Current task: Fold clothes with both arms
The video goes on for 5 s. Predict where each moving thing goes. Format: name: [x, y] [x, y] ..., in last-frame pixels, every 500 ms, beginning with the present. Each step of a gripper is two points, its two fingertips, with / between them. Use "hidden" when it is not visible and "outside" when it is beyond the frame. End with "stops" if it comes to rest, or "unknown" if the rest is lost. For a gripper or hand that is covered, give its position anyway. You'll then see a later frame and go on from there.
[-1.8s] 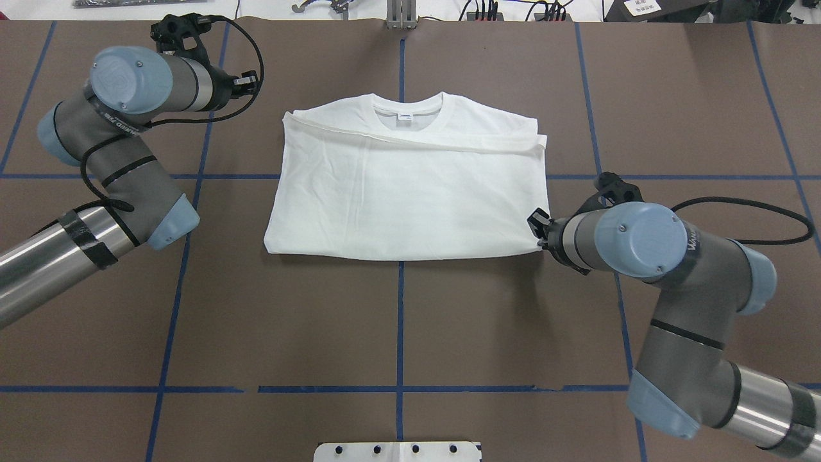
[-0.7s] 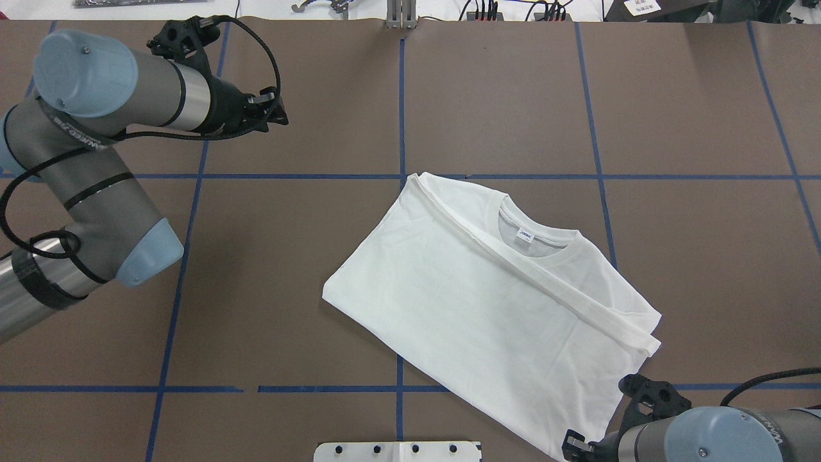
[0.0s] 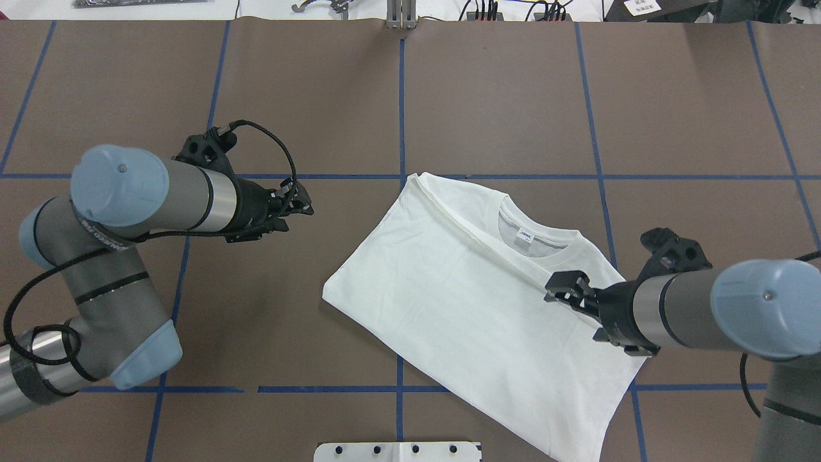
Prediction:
white T-shirt: [499, 312] [499, 312] [499, 312] [499, 312] [499, 312] [499, 312] [499, 311] [496, 308] [464, 286] [410, 248] [400, 234]
robot's left gripper: [287, 224]/[310, 209] [296, 280]/[323, 261] [319, 293]/[346, 275] [321, 294]/[342, 280] [316, 303]/[338, 289] [322, 314]/[343, 301] [334, 309]/[342, 305] [332, 286]/[333, 285] [301, 214]/[301, 214] [302, 105]/[302, 105] [300, 80]/[311, 78]
robot's right gripper: [549, 297]/[594, 333] [546, 227]/[589, 260] [547, 222]/[590, 254] [547, 222]/[590, 254] [547, 222]/[591, 253] [550, 223]/[592, 254] [552, 222]/[595, 253] [553, 222]/[596, 253] [553, 222]/[596, 253] [548, 221]/[591, 252] [506, 214]/[548, 244]

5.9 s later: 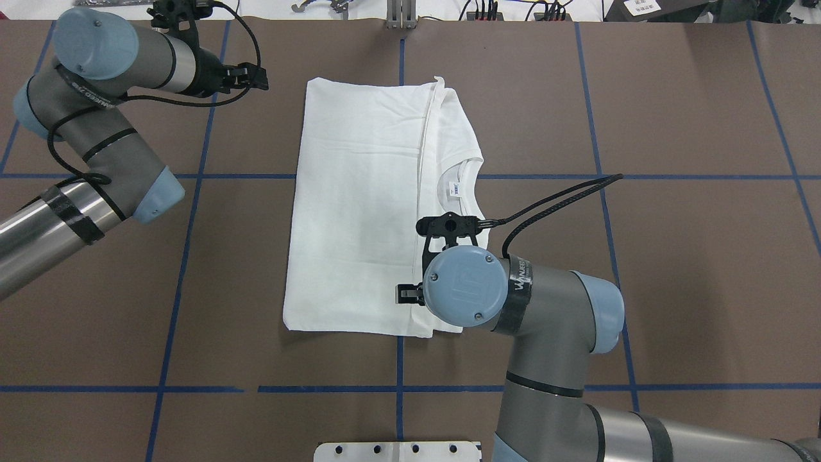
robot's left gripper: [230, 88]/[265, 85] [224, 90]/[260, 87] [219, 93]/[255, 90] [218, 94]/[255, 90] [219, 91]/[256, 87] [216, 91]/[254, 86] [205, 91]/[243, 85] [197, 93]/[235, 86] [195, 94]/[232, 87] [188, 98]/[226, 91] [188, 99]/[226, 93]
robot's right gripper: [417, 296]/[469, 294] [410, 321]/[457, 306] [412, 325]/[458, 309] [475, 327]/[521, 305] [489, 320]/[540, 307] [439, 294]/[482, 322] [433, 297]/[460, 338] [437, 301]/[460, 337] [442, 300]/[462, 331] [442, 303]/[458, 328] [448, 314]/[450, 317]

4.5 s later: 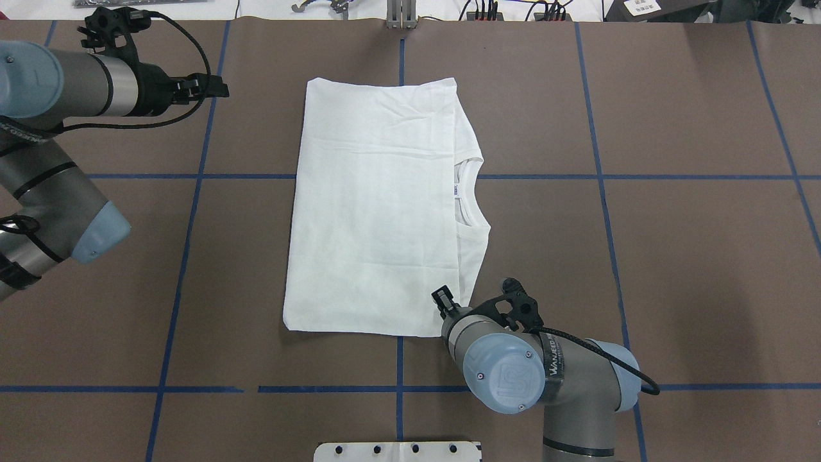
white T-shirt: [382, 209] [382, 209] [387, 211] [392, 214] [394, 214] [394, 214] [394, 215] [395, 215] [396, 217] [403, 239] [399, 238]
robot's left gripper: [188, 98]/[226, 91] [188, 99]/[226, 93] [214, 121]/[249, 110] [270, 221]/[301, 201] [283, 309]/[314, 286] [295, 329]/[323, 309] [300, 337]/[323, 321] [304, 340]/[321, 329] [315, 337]/[316, 336] [330, 344]/[331, 343] [343, 315]/[344, 314]
robot's right gripper: [442, 303]/[458, 327] [448, 314]/[450, 317] [450, 312]/[452, 315] [465, 313]/[467, 316] [466, 314]/[468, 317] [466, 314]/[468, 317] [465, 314]/[467, 317] [463, 313]/[465, 316] [465, 312]/[467, 315] [491, 321]/[494, 325] [483, 276]/[485, 280]

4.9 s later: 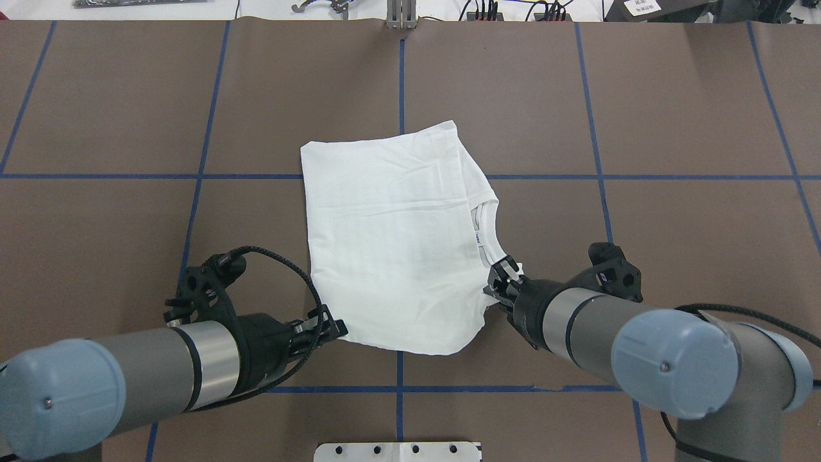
white T-shirt: [399, 240] [398, 225] [399, 206] [394, 196] [393, 186] stops
robot's left gripper: [343, 329]/[344, 328] [326, 238]/[327, 238] [313, 173]/[314, 172] [309, 142]/[310, 141] [266, 86]/[289, 77] [228, 73]/[270, 62] [156, 66]/[200, 66] [16, 67]/[63, 77] outside outside outside
robot's right gripper: [489, 289]/[491, 293] [455, 206]/[457, 209] [433, 161]/[435, 165] [435, 141]/[437, 144] [443, 92]/[458, 111] [498, 56]/[533, 86] [627, 64]/[668, 79] [779, 78]/[819, 88] outside outside outside

